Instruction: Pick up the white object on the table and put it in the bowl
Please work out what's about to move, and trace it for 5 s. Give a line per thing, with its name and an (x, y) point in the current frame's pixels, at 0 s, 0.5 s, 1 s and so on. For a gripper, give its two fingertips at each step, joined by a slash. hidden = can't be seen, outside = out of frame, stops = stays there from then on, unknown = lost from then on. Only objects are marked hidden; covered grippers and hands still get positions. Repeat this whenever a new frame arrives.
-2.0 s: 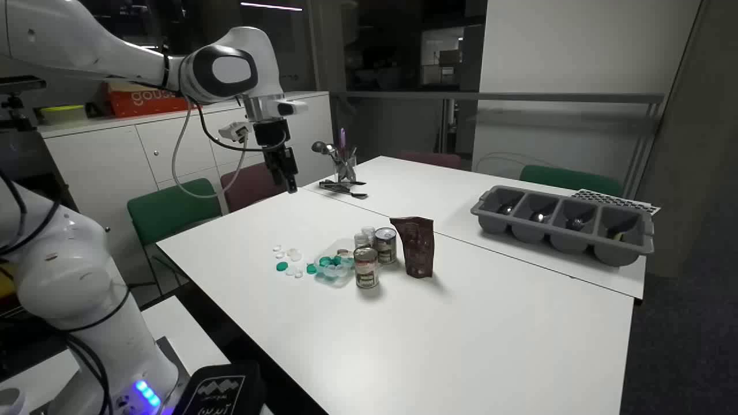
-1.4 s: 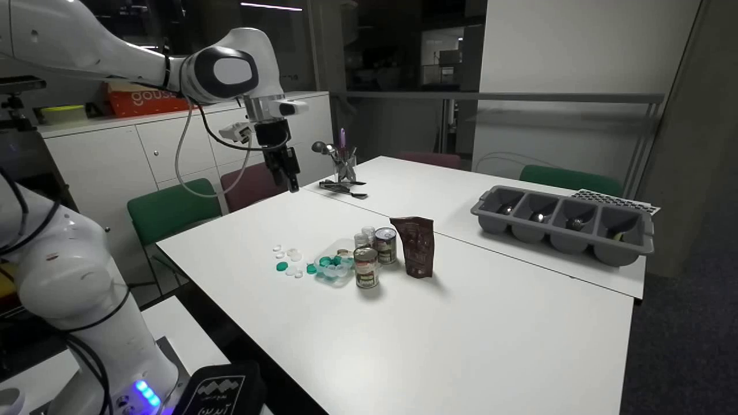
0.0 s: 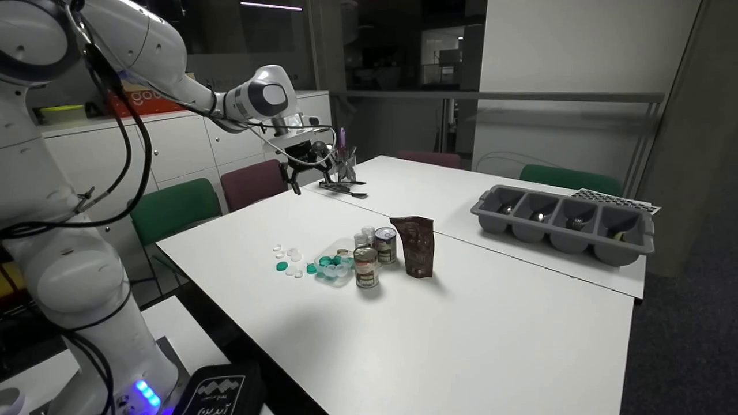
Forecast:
gripper: (329, 185)/(302, 194) (329, 186)/(302, 195) (326, 185)/(302, 198) (315, 184)/(293, 194) (304, 193)/(281, 195) (305, 195)/(281, 197) (308, 211)/(286, 214) (308, 218)/(288, 224) (306, 228)/(286, 234) (304, 234)/(283, 241) (305, 237)/(283, 242)

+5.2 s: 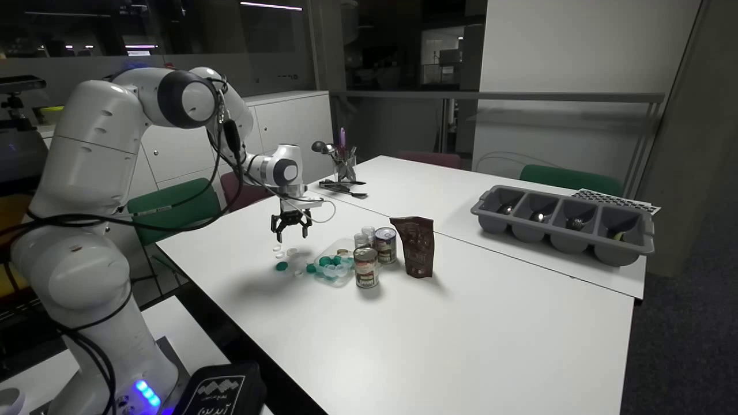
white bottle cap: (295, 256) (295, 256) (295, 256) (295, 256) (295, 256) (295, 256) (294, 255) (295, 249) (308, 237) (324, 237) (333, 245)
gripper: (304, 237)/(282, 242) (304, 241)/(281, 246) (306, 245)/(283, 250) (306, 250)/(283, 255) (305, 255)/(287, 259) (301, 255)/(292, 258) (300, 257)/(290, 259) (297, 251)/(287, 253) (315, 233)/(305, 237) (330, 235)/(320, 238) (340, 236)/(329, 239)

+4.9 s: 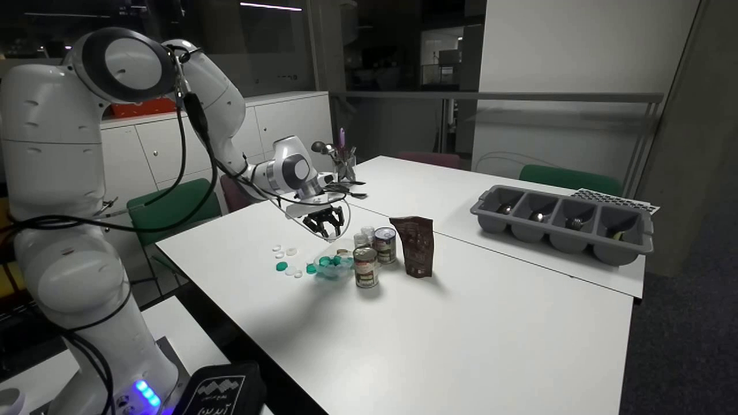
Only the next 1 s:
white bottle cap: (332, 237) (337, 264) (337, 266)
gripper: (339, 236)/(330, 239) (345, 232)/(324, 238) (325, 217)/(303, 227)

